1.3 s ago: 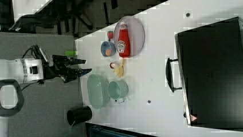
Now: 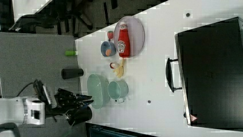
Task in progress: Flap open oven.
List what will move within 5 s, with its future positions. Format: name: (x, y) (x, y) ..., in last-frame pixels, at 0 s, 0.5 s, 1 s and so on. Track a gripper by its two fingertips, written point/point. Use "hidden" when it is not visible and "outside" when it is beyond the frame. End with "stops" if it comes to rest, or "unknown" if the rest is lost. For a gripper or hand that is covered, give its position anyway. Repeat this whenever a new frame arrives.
oven door with black handle: (176, 75) (176, 75) (176, 75) (176, 75) (176, 75) (176, 75) (176, 75) (175, 74) (173, 74) stops
robot gripper: (92, 97)/(93, 101) (111, 91)/(113, 94) (130, 84)/(133, 88) (159, 82)/(159, 81) (171, 80)/(169, 79) (178, 78)/(174, 78) (176, 78)/(173, 77) (174, 77)/(171, 77) (168, 76)/(165, 76) (163, 75)/(161, 76) (164, 77)/(161, 78)

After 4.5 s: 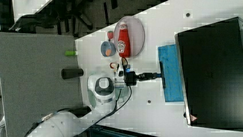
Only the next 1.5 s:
robot gripper: (163, 75)/(161, 76) (164, 77)/(161, 77) (144, 74)/(143, 76) (119, 69)/(121, 73)

